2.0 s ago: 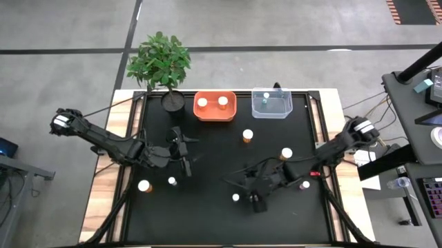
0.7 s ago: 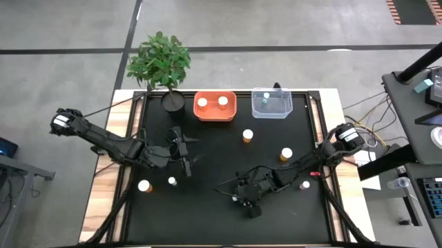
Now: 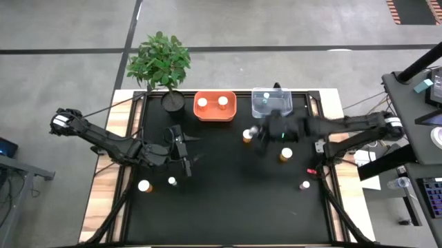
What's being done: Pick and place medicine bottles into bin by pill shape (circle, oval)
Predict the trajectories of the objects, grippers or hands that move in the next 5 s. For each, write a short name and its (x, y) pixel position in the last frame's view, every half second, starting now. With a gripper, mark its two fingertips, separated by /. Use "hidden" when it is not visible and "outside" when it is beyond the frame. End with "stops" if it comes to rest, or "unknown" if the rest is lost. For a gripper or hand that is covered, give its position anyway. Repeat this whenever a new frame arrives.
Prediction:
small white-capped teal bottle: (253, 132) hidden hidden hidden hidden (257, 101) stops
left gripper: (202, 138)/(204, 154) (202, 138)/(204, 154) (202, 138)/(204, 154) (202, 138)/(205, 154) (203, 138)/(205, 154) (203, 138)/(206, 154) (206, 146)/(209, 160) (214, 161)/(215, 174) (198, 171)/(195, 185) (180, 176)/(173, 188) (179, 176)/(171, 187)
right gripper: (251, 131)/(252, 136) (262, 102)/(261, 107) (258, 101)/(257, 105) (258, 101)/(256, 105) (258, 98)/(256, 107) (258, 95)/(255, 108) (254, 115)/(252, 123) (251, 125)/(250, 132) (256, 126)/(254, 134) stops

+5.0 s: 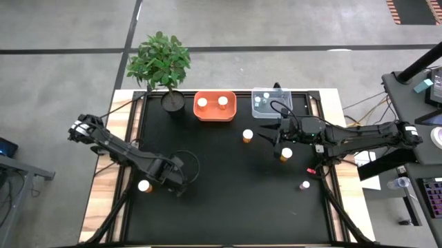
small white-capped teal bottle: hidden hidden hidden hidden (220, 164) (223, 162) (225, 159) (228, 158) (229, 158) (231, 158) (240, 152)
left gripper: (179, 176)/(171, 187) (177, 178)/(172, 186) (176, 180)/(173, 185) (189, 174)/(186, 180) (219, 162)/(218, 167) (221, 159)/(221, 165) (224, 157)/(223, 162) (226, 155)/(226, 162) (226, 152)/(227, 164) (226, 151)/(228, 166) (229, 148)/(231, 164)
right gripper: (259, 125)/(257, 134) (259, 125)/(257, 134) (259, 125)/(257, 134) (258, 130)/(258, 138) (242, 142)/(244, 158) (237, 145)/(239, 161) (231, 149)/(233, 164) (229, 151)/(232, 165) (231, 154)/(232, 162) (232, 155)/(234, 161) (241, 150)/(242, 155)

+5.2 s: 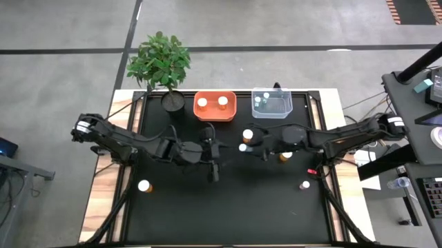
small white-capped teal bottle: (246, 148) (250, 145) (247, 144) (247, 144) (245, 144) (242, 146) (238, 151) stops
left gripper: (231, 146)/(233, 162) (238, 139)/(240, 154) (246, 139)/(249, 151) (248, 141)/(251, 149) (247, 143)/(249, 148) (245, 144)/(246, 150) (239, 149)/(240, 154) stops
right gripper: (247, 146)/(247, 152) (247, 144)/(247, 149) (244, 144)/(244, 149) (244, 144)/(243, 149) (243, 143)/(243, 151) (244, 142)/(243, 152) (244, 144)/(244, 153) (242, 147)/(243, 158) (239, 149)/(241, 162) (234, 148)/(237, 163) (234, 151)/(235, 160)

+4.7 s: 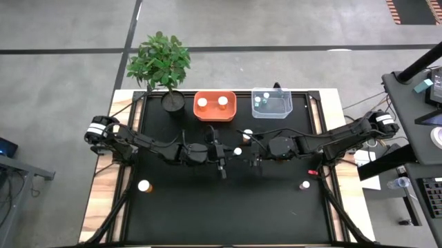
small white-capped teal bottle: (237, 152) (237, 152) (237, 152) (242, 141) (248, 131) (257, 118) (274, 103) (281, 100) (282, 102) (283, 103) hidden
left gripper: (238, 149)/(239, 155) (238, 149)/(239, 155) (238, 147)/(240, 158) (235, 147)/(236, 159) (231, 146)/(233, 160) stops
right gripper: (233, 149)/(235, 163) (234, 152)/(235, 158) (234, 152)/(235, 158) (240, 141)/(241, 147) (246, 130)/(246, 135) (256, 117)/(256, 123) (273, 103)/(272, 108) (281, 100)/(279, 106) (282, 101)/(280, 109) (280, 97)/(278, 110) (273, 101)/(266, 106)

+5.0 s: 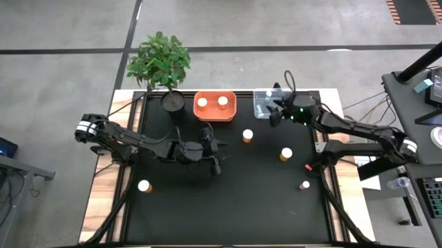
white-capped amber bottle: (145, 186) (145, 186) (145, 186) hidden hidden hidden hidden hidden hidden hidden (212, 178)
left gripper: (229, 144)/(231, 158) (227, 148)/(228, 159) (190, 174)/(185, 187) (176, 177)/(169, 189) (163, 180)/(153, 191) (154, 182)/(143, 191) (152, 184)/(144, 191) (159, 184)/(153, 190) (180, 184)/(173, 189) (200, 183)/(193, 188) (217, 166)/(209, 170)
right gripper: (273, 101)/(266, 106) (262, 114)/(259, 124) stops

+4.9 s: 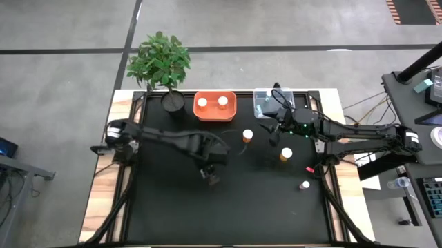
white-capped amber bottle: (212, 178) hidden hidden (211, 105) stops
left gripper: (216, 178)/(209, 182) (219, 118)/(211, 123) (217, 110)/(209, 115) (215, 105)/(207, 109) (215, 107)/(208, 111) (215, 107)/(207, 111) (216, 106)/(206, 111) (218, 105)/(205, 112) (220, 105)/(207, 114) (226, 128)/(221, 142) (222, 160)/(216, 175)
right gripper: (262, 114)/(259, 124) (262, 114)/(259, 124) (262, 114)/(259, 124) (262, 114)/(259, 124) (262, 114)/(259, 124) (262, 114)/(259, 124) (262, 114)/(259, 124) (262, 113)/(259, 124) (262, 113)/(259, 123) (263, 107)/(259, 116) (264, 99)/(258, 108)

